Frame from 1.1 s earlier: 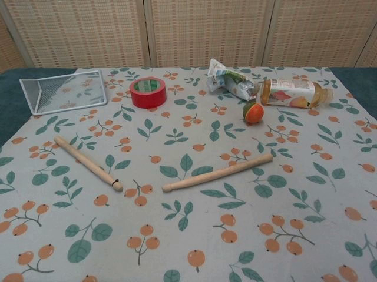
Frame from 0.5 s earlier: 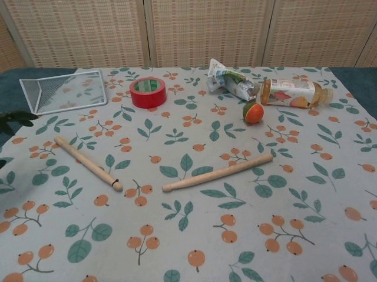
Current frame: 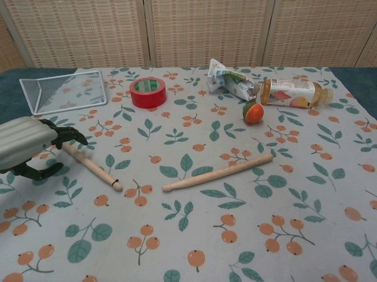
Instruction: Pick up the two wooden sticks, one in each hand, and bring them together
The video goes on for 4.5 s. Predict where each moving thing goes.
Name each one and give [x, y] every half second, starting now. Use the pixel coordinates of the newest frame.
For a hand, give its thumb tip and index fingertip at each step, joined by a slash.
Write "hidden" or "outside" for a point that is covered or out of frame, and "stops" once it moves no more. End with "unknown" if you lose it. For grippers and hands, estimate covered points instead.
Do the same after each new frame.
wooden drumstick with black band: [88, 163] [84, 166] [84, 160] [51, 142] [31, 135] [29, 136] [29, 137] [25, 128] [40, 115] [72, 109]
plain wooden drumstick: [218, 173] [218, 173] [218, 173] [218, 173] [218, 173] [219, 177] [220, 178] [216, 164] [181, 131] [150, 114]
left robot hand: [61, 165]/[86, 143] [72, 166]/[83, 159] [65, 163]/[72, 155] [37, 149]/[43, 139] [14, 143]/[20, 134] [12, 144]/[18, 134] [12, 145]/[18, 135] [8, 137]/[14, 127] [28, 126]/[32, 116] [62, 119]/[66, 109]
right robot hand: outside outside outside [357, 175]/[318, 128] [250, 183]/[227, 160] [240, 182]/[229, 169] [238, 180]/[233, 170] [236, 171]/[232, 159] [199, 145]/[199, 132] [167, 131]/[169, 117]

